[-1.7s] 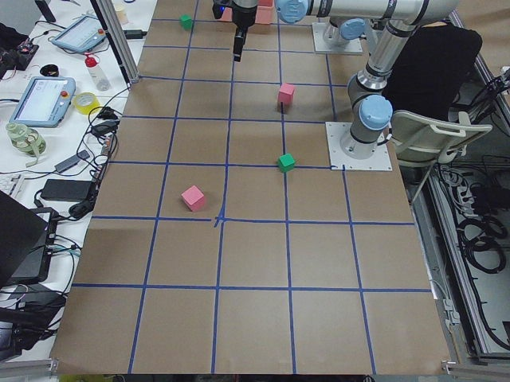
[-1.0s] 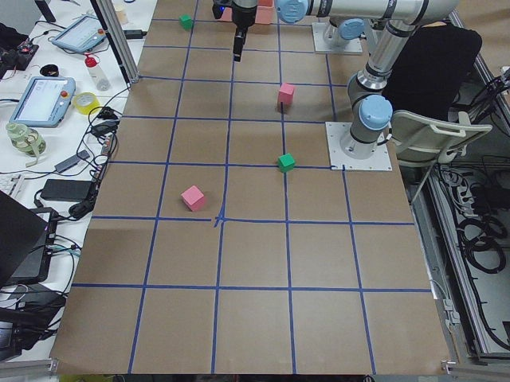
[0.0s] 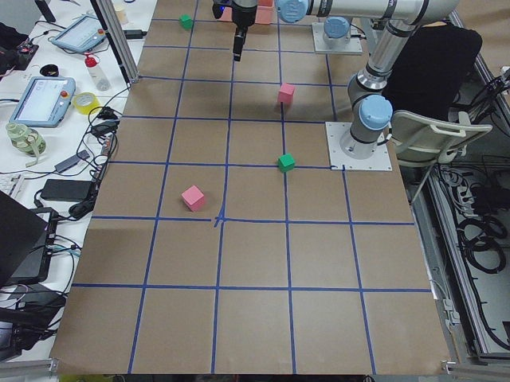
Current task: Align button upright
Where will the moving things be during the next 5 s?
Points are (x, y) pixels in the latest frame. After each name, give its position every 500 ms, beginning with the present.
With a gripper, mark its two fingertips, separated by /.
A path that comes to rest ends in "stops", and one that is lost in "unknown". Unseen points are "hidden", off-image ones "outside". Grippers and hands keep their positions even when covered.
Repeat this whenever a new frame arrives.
robot's right gripper: outside outside (241, 4)/outside (241, 9)/(241, 0) (241, 10)/(242, 1) (241, 13)/(241, 4) (242, 14)/(242, 5) (243, 14)/(243, 5) (245, 11)/(245, 6) (243, 8)/(243, 4) outside

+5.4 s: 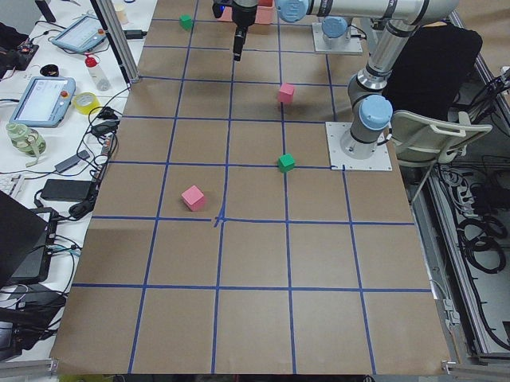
yellow-capped black push button: hidden hidden hidden (232, 73) (235, 77) (237, 79) stops
robot's right gripper: outside (220, 9)/(220, 4) (220, 44)/(221, 39) (226, 73)/(227, 68) (231, 81)/(232, 76) (235, 84)/(236, 79) (235, 85)/(236, 79) (233, 78)/(233, 68) (228, 35)/(229, 24) outside outside

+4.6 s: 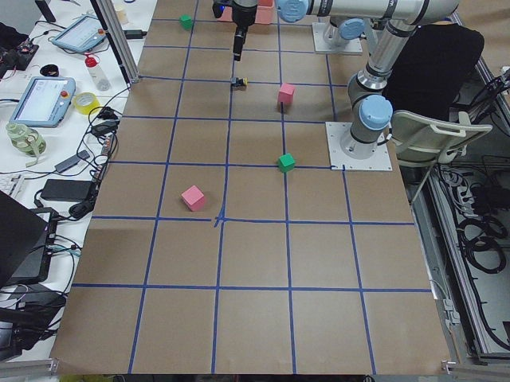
robot's left gripper: (237, 61)/(241, 45) (237, 61)/(241, 45) (237, 61)/(241, 45) (237, 62)/(241, 46) (235, 68)/(239, 52) (240, 70)/(242, 55) (243, 73)/(241, 59) (243, 74)/(240, 59) (242, 81)/(240, 67) (239, 86)/(238, 73) (239, 89)/(237, 76)

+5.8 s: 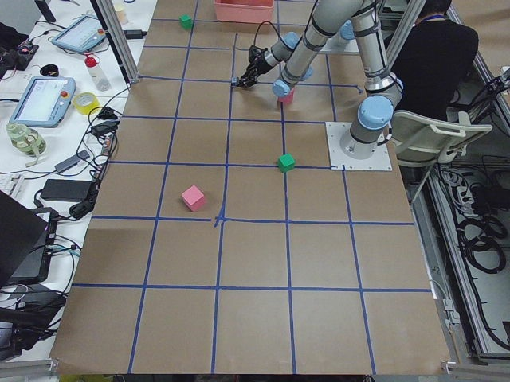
yellow-capped black push button: (239, 82) (233, 77) (235, 75) (241, 73) (248, 72) (250, 70) (248, 68) hidden hidden hidden hidden
robot's left gripper: (241, 86)/(241, 80) (236, 83)/(236, 77) (234, 75)/(234, 70) (242, 73)/(242, 69) (253, 77)/(252, 71) (254, 68)/(250, 64) (253, 65)/(247, 61) (246, 68)/(240, 64) (243, 71)/(237, 67) (238, 72)/(232, 68) (238, 75)/(230, 69)

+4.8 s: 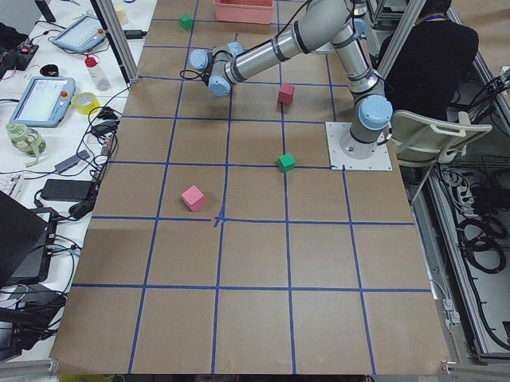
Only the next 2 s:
robot's left gripper: (237, 74)/(231, 69) (236, 75)/(223, 64) (238, 68)/(226, 56) (242, 66)/(237, 51) (239, 54)/(240, 38)

